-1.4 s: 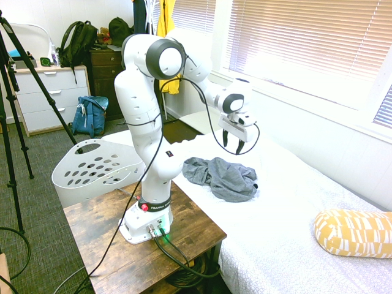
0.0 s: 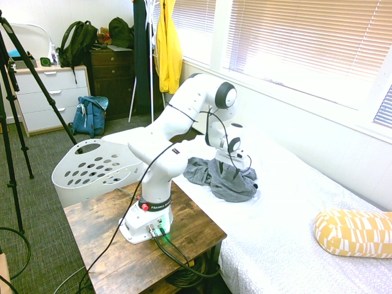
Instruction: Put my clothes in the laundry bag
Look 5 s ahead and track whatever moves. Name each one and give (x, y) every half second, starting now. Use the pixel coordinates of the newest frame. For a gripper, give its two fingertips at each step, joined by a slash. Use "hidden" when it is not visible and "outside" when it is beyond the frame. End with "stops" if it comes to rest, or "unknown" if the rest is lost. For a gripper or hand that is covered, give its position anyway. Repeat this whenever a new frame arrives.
gray garment: (221, 178) (221, 179) (220, 179) (220, 179) (219, 179) (218, 178) (210, 171) (187, 149) (141, 142) (121, 153) (124, 166)
gripper: (234, 179)/(223, 174) (226, 195)/(216, 188) (223, 196)/(213, 190) (221, 196)/(213, 191) (217, 196)/(213, 193) (214, 194)/(213, 193) (205, 166)/(204, 165) (171, 129)/(170, 128) (119, 99)/(118, 99) (106, 143)/(105, 143) (104, 157)/(101, 156)

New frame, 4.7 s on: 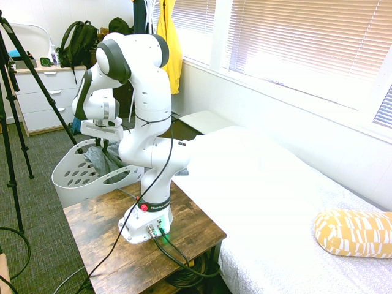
gray garment: (121, 164) (128, 167) (132, 170) (132, 170) (132, 170) (132, 170) (132, 169) (132, 167) (127, 162) (120, 160) hidden
gripper: (103, 153)/(102, 153) (106, 155)/(102, 154) (124, 145)/(114, 144) (151, 142)/(140, 140) (153, 154)/(143, 152) (148, 158)/(139, 154) (146, 156)/(139, 153) (145, 154)/(143, 153) (140, 138)/(140, 138) (109, 143)/(109, 143) (100, 164)/(100, 164)

